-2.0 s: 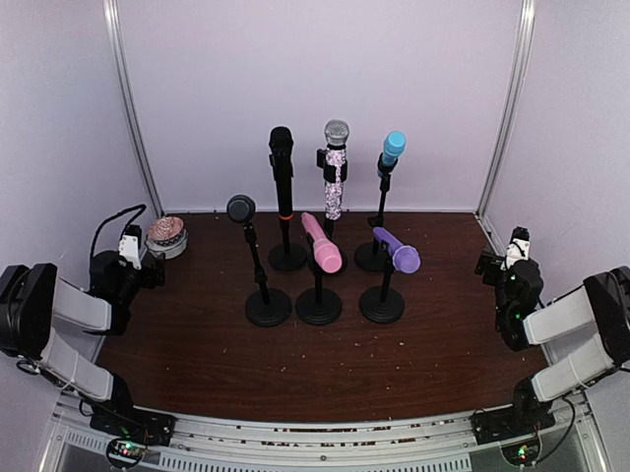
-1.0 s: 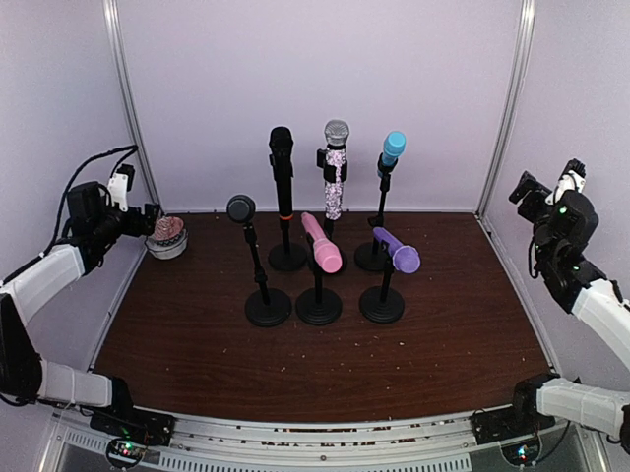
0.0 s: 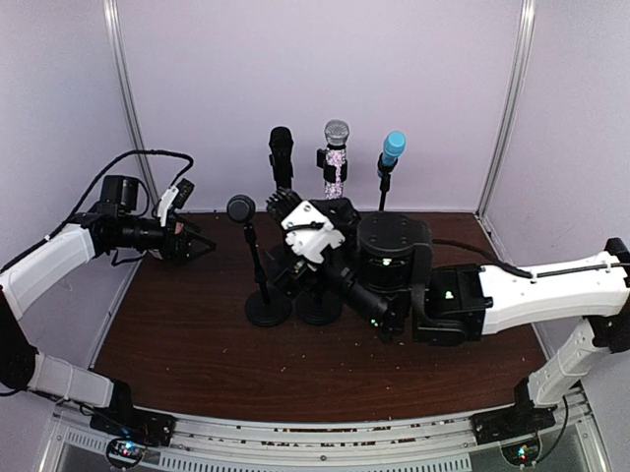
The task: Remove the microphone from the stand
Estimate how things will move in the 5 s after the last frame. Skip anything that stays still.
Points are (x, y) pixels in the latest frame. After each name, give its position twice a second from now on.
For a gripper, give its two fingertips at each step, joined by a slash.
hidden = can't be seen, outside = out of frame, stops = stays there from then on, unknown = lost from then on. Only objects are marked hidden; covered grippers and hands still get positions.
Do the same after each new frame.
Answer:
black microphone with silver ring: (241, 208) hidden hidden hidden hidden hidden hidden hidden hidden (298, 183) (397, 164)
robot's left gripper: (201, 231)/(215, 246) (210, 223)/(221, 239) (216, 224)/(226, 239) (221, 225)/(230, 238) (242, 235)/(250, 245) (251, 235)/(256, 239) (257, 233)/(259, 236) (260, 231)/(263, 233) (257, 225)/(260, 227) (232, 214)/(236, 215) (234, 220)/(237, 222)
robot's right gripper: (265, 249)/(313, 203) (209, 228)/(256, 184) (221, 206)/(260, 175) (228, 213)/(247, 197) (228, 213)/(248, 197) (228, 213)/(250, 198) (232, 211)/(254, 197) (243, 211)/(264, 197) (252, 210)/(274, 194) (259, 199)/(287, 180) (383, 169)/(412, 163)

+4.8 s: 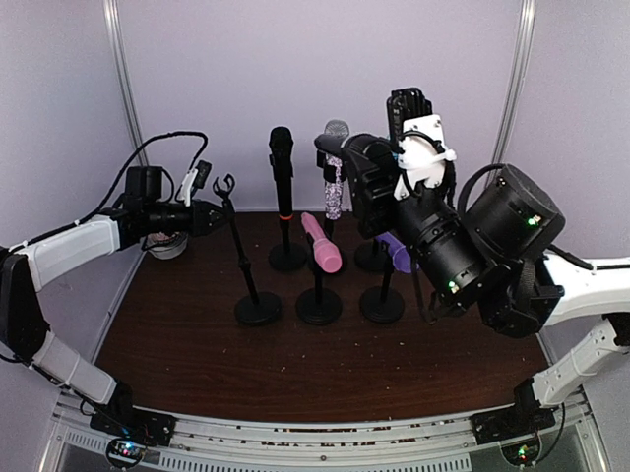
black microphone with silver ring: (352, 150) (468, 185) (450, 232) (455, 238) (460, 251) (447, 276) stops
robot's left gripper: (229, 215)/(233, 216) (237, 233)/(243, 240) (219, 245)/(230, 265) (208, 253)/(221, 275) (209, 252)/(223, 273) (209, 252)/(223, 273) (208, 251)/(223, 272) (192, 240)/(209, 257) (179, 230)/(198, 246) stops
robot's right gripper: (344, 151)/(375, 143) (469, 175)/(489, 183) (450, 218)/(465, 228) (449, 219)/(460, 231) (449, 258)/(459, 270) (433, 283)/(446, 295) (430, 254)/(455, 273) (389, 159)/(414, 181) (214, 276)/(246, 276) (222, 294)/(246, 295) (239, 286)/(258, 289)

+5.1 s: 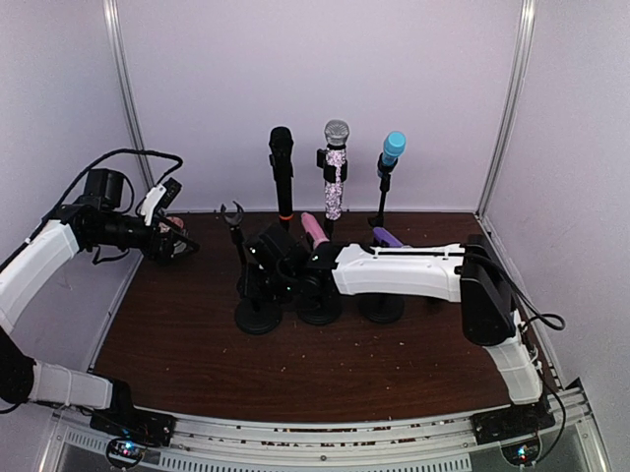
black microphone stand: (250, 278) (249, 276) (251, 288) (252, 291) (252, 291) (253, 289) (203, 275) (182, 271) stops
robot's left gripper: (181, 231)/(197, 248) (183, 233)/(199, 249) (199, 238)/(212, 250) (211, 240)/(224, 255) (237, 259)/(248, 272) (247, 259)/(250, 263) (200, 249)/(203, 254) (164, 238)/(177, 255) (146, 220)/(166, 243) (194, 215)/(208, 241) (266, 244)/(277, 265)
robot's right gripper: (240, 286)/(259, 289) (244, 280)/(251, 282) (244, 282)/(253, 284) (239, 291)/(272, 287) (265, 286)/(294, 276) (307, 261)/(324, 257) (327, 249)/(344, 245) (329, 250)/(367, 243) (315, 255)/(351, 246) (322, 261)/(342, 255) (317, 262)/(336, 256)

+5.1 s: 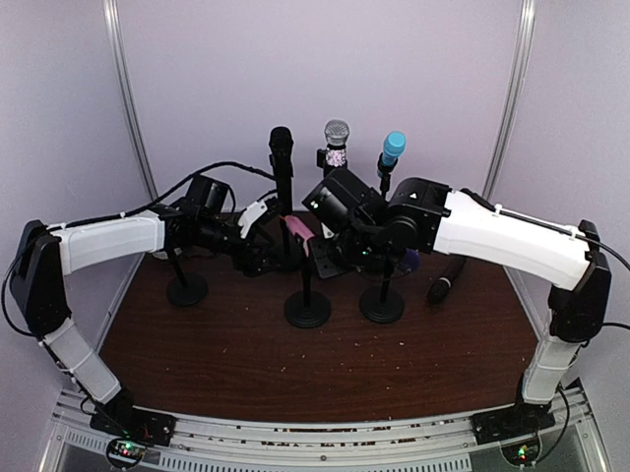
pink microphone: (312, 245) (301, 248) (294, 249) (297, 254) (317, 270) (373, 268) (430, 266) (482, 264) hidden hidden (427, 251)
black microphone stand: (182, 271) (182, 271) (182, 271) (182, 271) (182, 271) (181, 271) (181, 271) (179, 271) (164, 270) stops
black microphone stand: (306, 289) (294, 292) (286, 292) (281, 289) (267, 275) (252, 275) (236, 274) (220, 273) (206, 271) stops
robot's left gripper: (275, 245)/(286, 266) (294, 253)/(301, 266) (289, 260)/(292, 265) (284, 258)/(287, 263) (259, 242)/(263, 246) (250, 243)/(254, 247) (235, 245)/(238, 249) (214, 243)/(218, 248) (200, 242)/(204, 246) (183, 229)/(202, 251) (182, 223)/(198, 244)
robot's right gripper: (311, 263)/(331, 257) (295, 265)/(315, 261) (285, 263)/(305, 260) (288, 268)/(308, 265) (341, 296)/(361, 290) (414, 247)/(433, 246) (471, 267)/(489, 269) (473, 278)/(490, 282) (437, 261)/(453, 264) (428, 259)/(443, 262) (421, 261)/(435, 264)

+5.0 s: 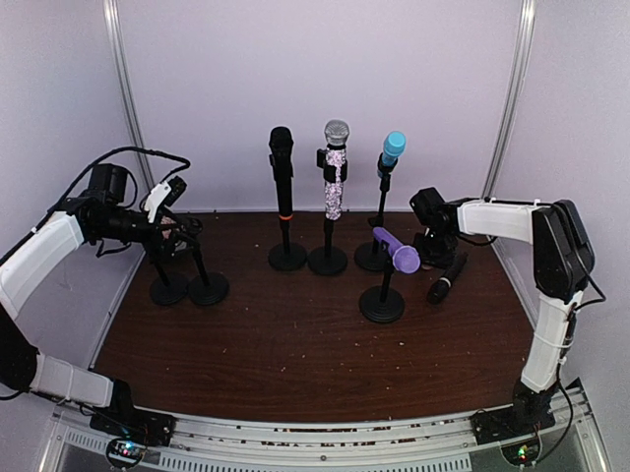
purple microphone: (398, 251) (398, 251) (398, 251) (398, 251) (398, 251) (394, 253) (344, 259) hidden hidden hidden hidden
black microphone stand: (383, 288) (383, 288) (383, 288) (383, 288) (383, 288) (381, 290) (333, 301) (296, 305) (284, 301) (274, 298) (277, 296)
robot's left gripper: (183, 224)/(198, 246) (183, 221)/(197, 242) (180, 203)/(194, 225) (207, 215)/(218, 240) (215, 224)/(225, 249) (226, 228)/(236, 254) (254, 248)/(264, 271) (261, 266)/(271, 283) (271, 270)/(278, 280) (274, 271)/(277, 275) (280, 270)/(283, 275)
robot's right gripper: (421, 261)/(435, 264) (417, 256)/(438, 261) (427, 218)/(457, 230) (409, 231)/(448, 239) (380, 267)/(422, 258) (393, 263)/(414, 258) (332, 261)/(356, 255) (276, 257)/(300, 252) (268, 257)/(293, 252) (268, 255)/(292, 252) (281, 265)/(305, 262)

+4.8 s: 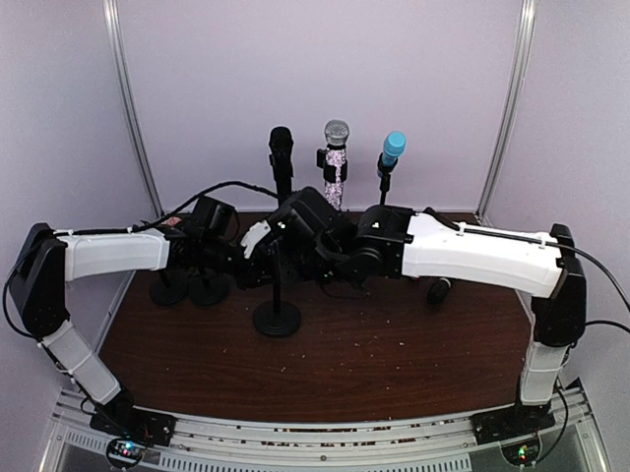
black microphone with silver ring: (446, 277) (446, 277) (446, 277) hidden (446, 277) (446, 277) (446, 277) (441, 275) (434, 271) (427, 267) (424, 265)
pink microphone: (419, 254) hidden hidden hidden (419, 254) (419, 254) (419, 254) (417, 253) (413, 251) (408, 249) (407, 249)
purple microphone: hidden (298, 259) (315, 257) (380, 268) hidden hidden hidden hidden hidden (443, 279) (443, 279)
black microphone stand: (163, 270) (163, 270) (163, 270) (161, 270) (149, 270) stops
black microphone stand: (205, 270) (205, 270) (205, 270) (202, 270) (190, 270) stops
black microphone stand: (277, 297) (279, 295) (256, 272) (244, 260) (225, 248) (217, 244) stops
robot's left gripper: (278, 271)/(281, 276) (280, 269)/(283, 274) (262, 252)/(265, 256) (245, 236)/(249, 240) (223, 225)/(228, 228) (211, 217)/(228, 229) (205, 199)/(229, 216) (200, 181)/(224, 197) (194, 179)/(217, 197) (195, 184)/(217, 201) (190, 188)/(212, 207)
robot's right gripper: (277, 261)/(301, 258) (284, 266)/(308, 263) (304, 268)/(329, 263) (395, 280)/(419, 278) (470, 272)/(491, 275) (472, 285)/(491, 287) (461, 284)/(479, 286) (452, 283)/(473, 286) (450, 264)/(479, 269) (404, 183)/(442, 180) (366, 136)/(404, 131)

